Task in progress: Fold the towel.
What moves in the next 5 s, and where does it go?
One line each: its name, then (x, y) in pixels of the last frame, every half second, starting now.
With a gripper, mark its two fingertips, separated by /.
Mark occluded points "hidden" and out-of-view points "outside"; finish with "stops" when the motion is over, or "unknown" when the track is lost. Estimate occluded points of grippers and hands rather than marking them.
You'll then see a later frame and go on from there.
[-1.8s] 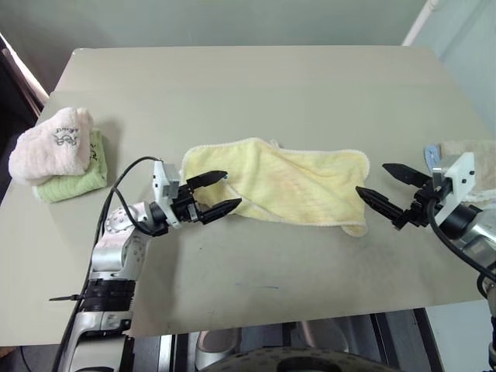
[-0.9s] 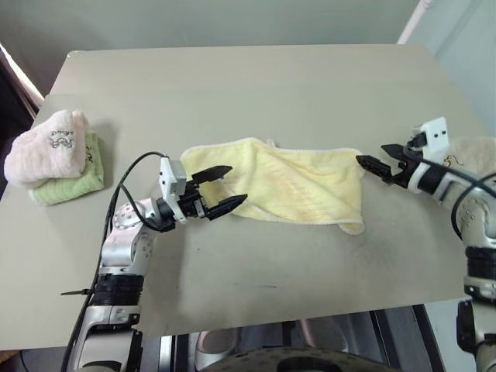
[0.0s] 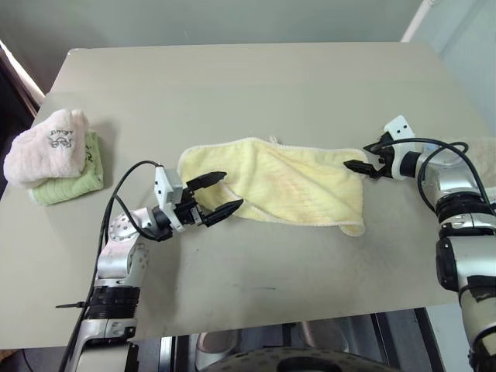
yellow towel: (276, 184) (276, 184) (276, 184) (276, 184) (276, 184) (276, 183) (277, 182) (288, 170) (298, 157) (305, 149) (307, 149)
left gripper: (227, 174)/(243, 201) (227, 174)/(243, 201) (228, 171)/(244, 199) (228, 170)/(245, 198) (229, 169)/(247, 196) (219, 152)/(241, 177) (188, 115)/(217, 132) (183, 122)/(209, 134) (178, 129)/(201, 137) (186, 140)/(206, 145) (198, 144)/(213, 146)
right gripper: (343, 163)/(363, 148) (343, 163)/(363, 148) (346, 157)/(358, 151) (350, 151)/(355, 148) (350, 155)/(358, 148) (349, 154)/(360, 147) (350, 142)/(355, 139) (358, 106)/(365, 100) (367, 70)/(376, 61) (375, 47)/(384, 37) (377, 48)/(387, 37)

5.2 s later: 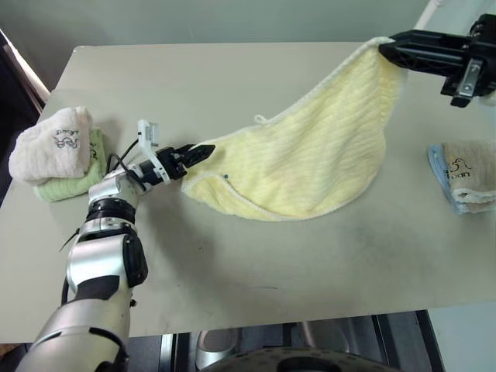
yellow towel: (308, 149) (308, 151) (308, 150) (302, 99) (296, 48) (302, 54) (299, 57) (289, 90) (285, 127) (280, 164) (271, 204)
left gripper: (202, 146)/(215, 146) (202, 142)/(210, 143) (195, 132)/(198, 133) outside outside (171, 0)/(174, 0) (168, 6)/(171, 6) (169, 39)/(172, 41) (169, 89)/(172, 91) (170, 139)/(171, 141) (157, 202)/(158, 205)
right gripper: (378, 48)/(388, 37) (379, 53)/(389, 43) (382, 59)/(391, 49) (402, 29)/(408, 24) (422, 0)/(426, 0) (448, 0)/(452, 0) (444, 13)/(448, 12) (419, 76)/(426, 71) (411, 124)/(418, 119) (403, 172)/(411, 167) (401, 219)/(408, 214)

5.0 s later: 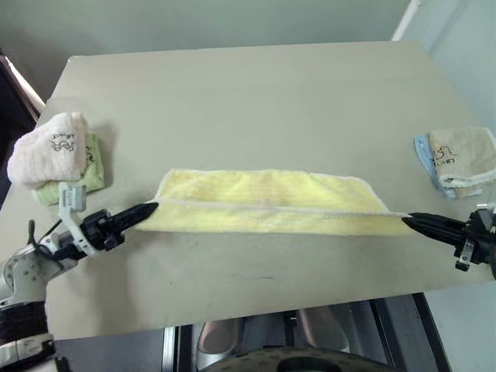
left gripper: (157, 202)/(158, 205) (146, 205)/(147, 207) (155, 173)/(157, 174) (171, 164)/(172, 166) (165, 155)/(173, 156) (177, 149)/(188, 158) (221, 170)/(228, 192) (239, 182)/(246, 210) (255, 185)/(262, 217) (260, 188)/(265, 221) (260, 191)/(263, 225)
right gripper: (401, 219)/(408, 214) (399, 219)/(405, 214) (387, 195)/(394, 191) (372, 184)/(377, 181) (371, 178)/(384, 167) (371, 180)/(388, 170) (372, 201)/(371, 209) (362, 229)/(362, 244) (369, 216)/(372, 238) (376, 214)/(380, 235) (375, 221)/(379, 236)

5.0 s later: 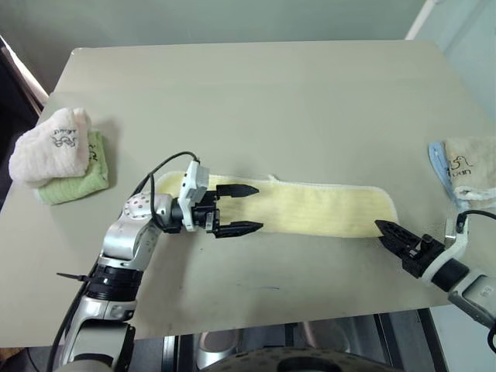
yellow towel: (274, 206) (277, 204) (304, 211) (298, 209) (287, 208) (275, 207) (273, 207) (272, 207) stops
left gripper: (260, 191)/(263, 225) (252, 196)/(257, 229) (249, 196)/(253, 229) (242, 180)/(251, 210) (239, 168)/(251, 197) (239, 169)/(252, 197) (246, 171)/(256, 197) (281, 175)/(287, 188) (318, 186)/(319, 188) (310, 174)/(315, 183) (302, 162)/(311, 178)
right gripper: (375, 221)/(379, 236) (382, 217)/(386, 226) (414, 231)/(419, 241) (396, 218)/(401, 223) (364, 208)/(369, 210) (314, 222)/(319, 222) (309, 220)/(313, 219) (325, 192)/(329, 191) (335, 172)/(338, 170) (333, 171)/(341, 169) (332, 170)/(343, 167)

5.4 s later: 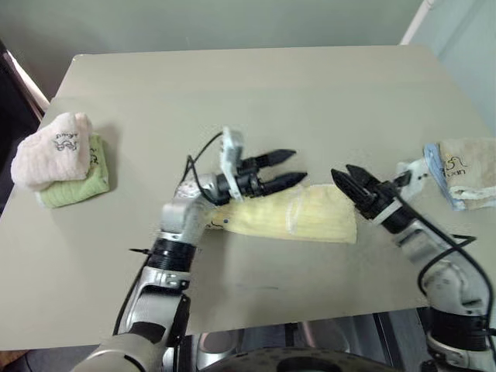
yellow towel: (270, 212) (269, 212) (267, 212) (267, 212) (265, 212) (264, 211) (264, 210) (263, 209) (263, 210) (267, 210) (281, 209)
left gripper: (296, 152)/(308, 174) (249, 160)/(254, 178) (207, 185)/(202, 199) (183, 200)/(176, 216) (184, 212)/(176, 228) (175, 212)/(166, 230) (188, 216)/(179, 232) (194, 208)/(184, 227) (190, 212)/(184, 219) (195, 197)/(188, 204) (229, 190)/(223, 196)
right gripper: (331, 170)/(346, 165) (315, 186)/(332, 168) (300, 201)/(316, 175) (293, 201)/(310, 172) (294, 200)/(311, 173) (294, 200)/(312, 173) (294, 197)/(312, 171) (295, 195)/(315, 171) (295, 195)/(315, 170) (295, 197)/(314, 171) (310, 193)/(332, 167)

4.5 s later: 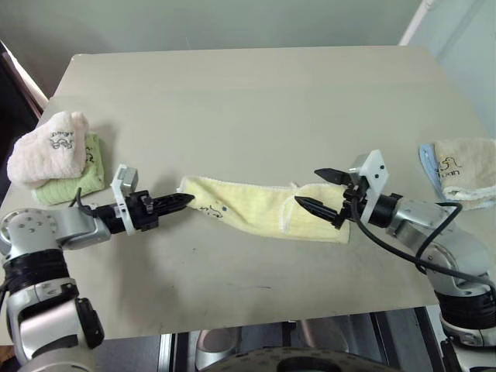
yellow towel: (267, 210) (281, 209) (292, 205) (303, 206) (312, 210) (318, 215) (326, 220) (327, 222) stops
left gripper: (195, 197)/(188, 204) (229, 190)/(223, 196) (270, 189)/(264, 195) (308, 206)/(302, 210) (337, 222)/(331, 224) (352, 234)/(346, 235) (363, 245)/(357, 247) (365, 224)/(361, 229) (320, 165)/(335, 186) (321, 184)/(324, 190) (320, 217)/(321, 219)
right gripper: (295, 197)/(314, 171) (310, 193)/(332, 167) (327, 189)/(352, 166) (339, 188)/(366, 166) (343, 188)/(371, 169) (344, 188)/(374, 169) (352, 184)/(384, 163) (354, 184)/(385, 164) (355, 188)/(372, 177) (343, 187)/(348, 183) (335, 205)/(338, 202)

